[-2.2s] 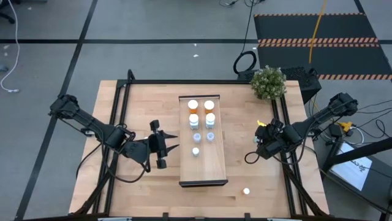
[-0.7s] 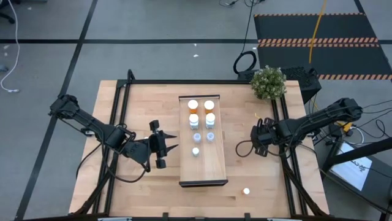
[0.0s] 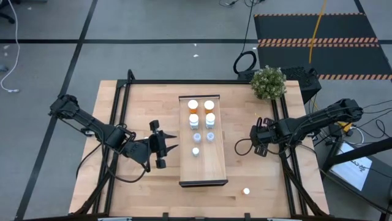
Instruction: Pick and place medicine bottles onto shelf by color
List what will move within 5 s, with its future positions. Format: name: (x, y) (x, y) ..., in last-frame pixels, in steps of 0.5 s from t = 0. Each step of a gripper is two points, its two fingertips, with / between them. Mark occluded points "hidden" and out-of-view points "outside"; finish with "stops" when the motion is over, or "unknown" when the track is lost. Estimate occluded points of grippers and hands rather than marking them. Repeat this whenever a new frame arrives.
small light blue bottle: hidden hidden (244, 144) (236, 142) (224, 142) (217, 142) (216, 142) (214, 144) (210, 149) hidden hidden
robot's right gripper: (257, 140)/(258, 136) (254, 145)/(255, 140) (247, 144)/(248, 140) (238, 142)/(238, 137) (229, 141)/(228, 135) (220, 142)/(219, 136) (218, 142)/(218, 136) (217, 144)/(216, 138) (211, 150)/(210, 144) stops

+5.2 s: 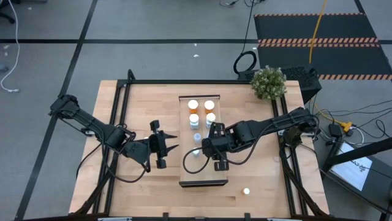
robot's left gripper: (178, 137)/(179, 145) (178, 137)/(179, 145) (178, 138)/(179, 145) (180, 141)/(181, 149) (181, 145)/(182, 153) (183, 153)/(185, 161) stops
robot's right gripper: (210, 153)/(210, 146) (209, 153)/(209, 146) (215, 159)/(215, 151) (235, 180)/(235, 172) (244, 190)/(245, 183) (245, 196)/(246, 186) (247, 197)/(248, 186) (246, 196)/(246, 186) (245, 195)/(245, 189) stops

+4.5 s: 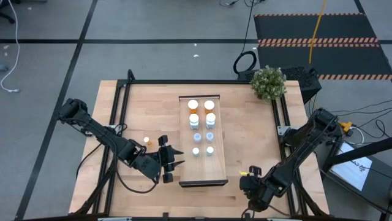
small orange bottle: hidden (246, 189) (243, 184) (238, 170) (230, 156) (222, 154) (215, 160) hidden hidden hidden hidden
robot's right gripper: (245, 194)/(245, 189) (246, 192)/(246, 187) (244, 189)/(243, 183) (239, 173)/(238, 167) (233, 158)/(232, 151) (223, 159)/(222, 153) (216, 164)/(216, 157) (211, 165)/(211, 160) (211, 168)/(211, 162) (211, 169)/(211, 163) (210, 171)/(210, 162)

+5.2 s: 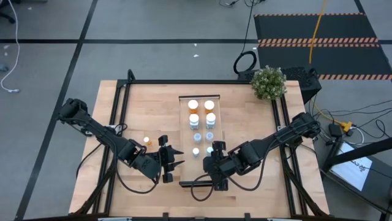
robot's left gripper: (184, 154)/(185, 161) (184, 154)/(185, 161) (179, 157)/(180, 165) (165, 149)/(167, 156) (149, 137)/(156, 145) (143, 139)/(151, 144) stops
robot's right gripper: (208, 171)/(208, 162) (207, 170)/(208, 160) (215, 172)/(215, 162) (234, 185)/(233, 175) (242, 180)/(241, 171) (244, 177)/(243, 168) stops

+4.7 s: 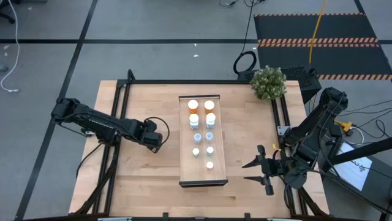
small orange bottle: hidden hidden hidden hidden hidden (159, 152) (162, 153) (172, 156) (183, 161) (191, 168) hidden
robot's left gripper: (145, 136)/(153, 142) (143, 136)/(150, 142) (144, 137)/(150, 142) (146, 139)/(149, 141) (148, 144)/(151, 147) (156, 148)/(159, 152) (161, 150)/(163, 155) (171, 152)/(172, 158) (186, 158)/(186, 165) (193, 166)/(193, 173) (194, 165)/(195, 172)

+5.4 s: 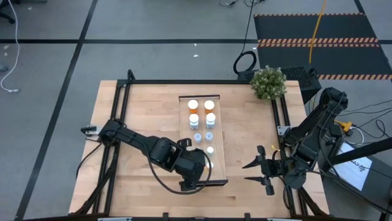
robot's left gripper: (196, 162)/(197, 169) (196, 163)/(196, 169) (196, 162)/(196, 168) (196, 162)/(196, 168) (197, 161)/(196, 167) (197, 161)/(197, 167) (197, 161)/(196, 168) (197, 162)/(196, 168) (198, 159)/(197, 170) (202, 156)/(202, 168) (192, 137)/(193, 149)
robot's right gripper: (245, 178)/(243, 169) (245, 178)/(243, 169) (245, 178)/(243, 169) (245, 178)/(243, 169) (245, 179)/(243, 169) (245, 179)/(243, 170) (245, 179)/(243, 170) (245, 179)/(243, 170) (245, 179)/(243, 170) (246, 179)/(244, 169) (253, 163)/(251, 157)

